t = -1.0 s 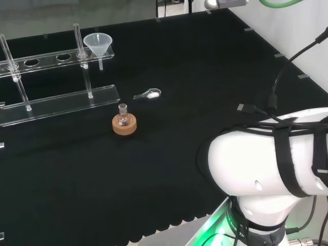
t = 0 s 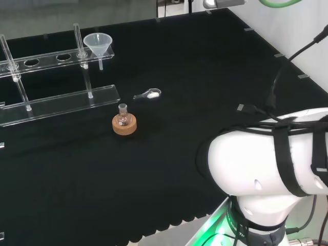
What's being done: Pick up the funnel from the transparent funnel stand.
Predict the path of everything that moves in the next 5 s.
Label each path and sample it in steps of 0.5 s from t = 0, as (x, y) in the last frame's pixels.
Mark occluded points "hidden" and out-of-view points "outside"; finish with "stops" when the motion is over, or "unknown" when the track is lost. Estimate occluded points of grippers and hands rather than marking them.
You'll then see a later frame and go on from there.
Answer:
robot's hand: outside outside outside outside (111, 6) (101, 18) (96, 26) (91, 31) (88, 37) (91, 39) (90, 42)

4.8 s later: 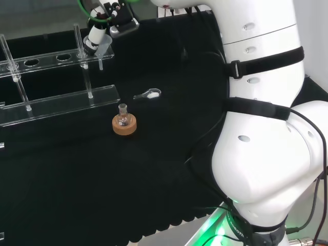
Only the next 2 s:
translucent plastic funnel: (98, 46) (99, 47) (99, 46) (100, 35) (101, 24)
robot's hand: (91, 38) (90, 44) (93, 46) (98, 45) (97, 27)

